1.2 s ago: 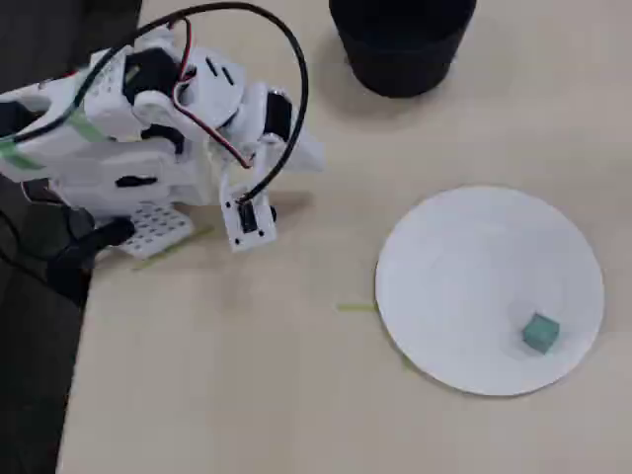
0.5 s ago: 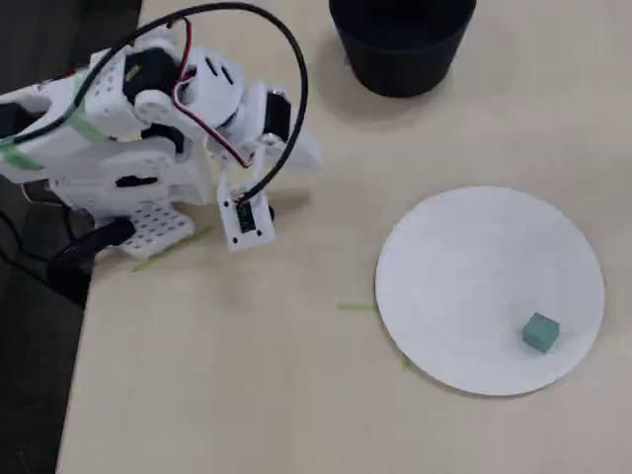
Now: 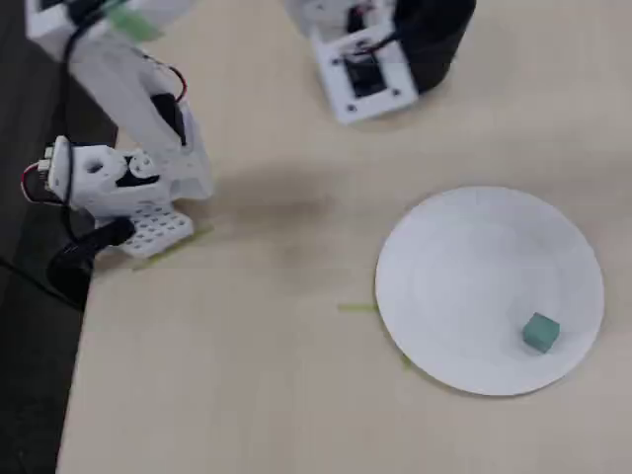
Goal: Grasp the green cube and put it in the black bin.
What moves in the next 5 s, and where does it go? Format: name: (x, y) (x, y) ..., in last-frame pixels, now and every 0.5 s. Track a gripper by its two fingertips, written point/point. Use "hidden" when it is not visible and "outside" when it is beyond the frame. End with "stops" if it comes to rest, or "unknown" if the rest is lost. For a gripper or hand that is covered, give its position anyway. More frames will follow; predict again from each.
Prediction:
green cube: (541, 333) (541, 333) (541, 333) (541, 333) (541, 333) (541, 333) (538, 332) hidden hidden hidden (529, 73)
white plate: (490, 290) (490, 290) (490, 290) (490, 290) (490, 290) (490, 290) (490, 290) (481, 279) (476, 272) stops
white robot gripper: outside outside (542, 237)/(511, 246) (557, 274)/(515, 282) (563, 318)/(519, 319) (559, 331)/(518, 333) (555, 336)/(522, 337) (544, 325)/(514, 326) (537, 315)/(510, 318) (547, 189)/(518, 197) (548, 73)/(517, 81)

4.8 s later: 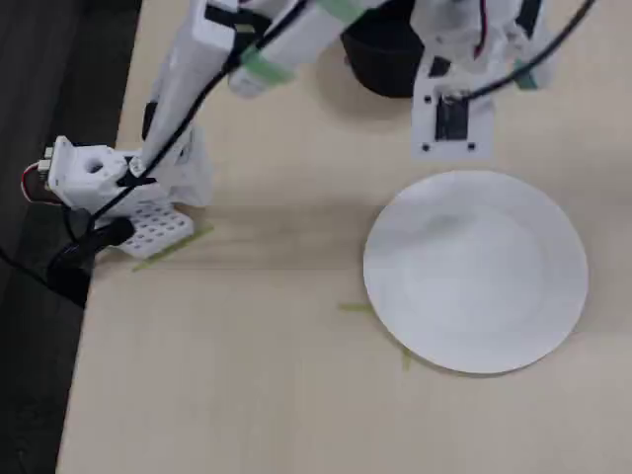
green cube: (529, 73) hidden hidden (395, 45) hidden hidden hidden hidden hidden hidden hidden
white robot gripper: (548, 73)/(517, 81) outside outside outside outside (380, 57)/(373, 64) (351, 120)/(345, 126) (328, 170)/(322, 176) stops

